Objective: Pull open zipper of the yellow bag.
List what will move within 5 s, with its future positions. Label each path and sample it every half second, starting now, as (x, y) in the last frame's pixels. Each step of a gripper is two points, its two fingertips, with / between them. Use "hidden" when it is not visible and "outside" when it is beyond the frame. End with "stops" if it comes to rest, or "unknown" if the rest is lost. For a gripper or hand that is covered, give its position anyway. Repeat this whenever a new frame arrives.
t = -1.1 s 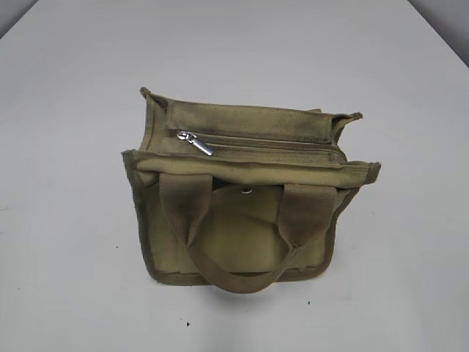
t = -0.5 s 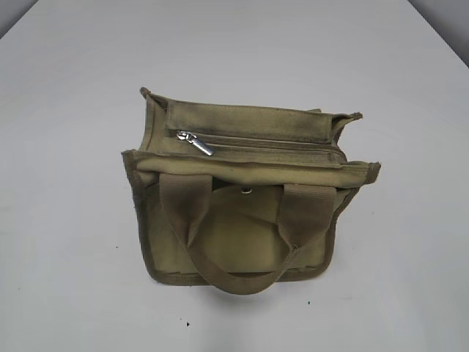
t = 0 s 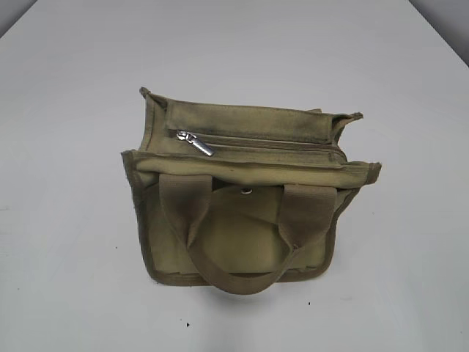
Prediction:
silver zipper pull: (195, 142) (195, 142) (195, 142) (195, 142) (194, 140) (194, 138) (194, 138) (227, 140) (285, 144) (355, 150) (343, 158)
robot's left gripper: outside outside (5, 52)/(25, 33) (147, 123)/(167, 108) (181, 125)/(199, 112) (195, 116)/(197, 114) (193, 111)/(195, 110) (194, 113)/(196, 112) (196, 111)/(198, 110) (196, 110)/(198, 109) (149, 96)/(174, 87)
robot's right gripper: outside outside (456, 145)/outside (279, 133)/(301, 101) (220, 126)/(239, 96) (189, 138)/(200, 115) (192, 151)/(200, 132) (206, 157)/(206, 157) (291, 156)/(291, 156) (382, 164)/(382, 164) (372, 160)/(413, 144)

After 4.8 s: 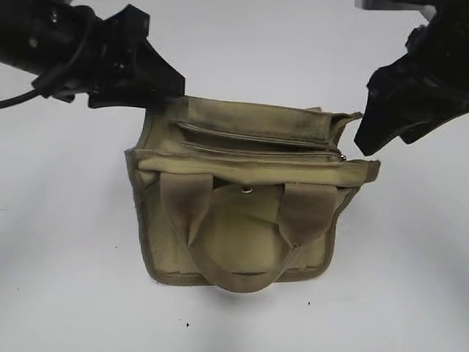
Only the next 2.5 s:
robot's left gripper: (180, 108)/(196, 99) outside/(20, 114) outside stops
robot's right gripper: (358, 158)/(388, 147) outside outside stops

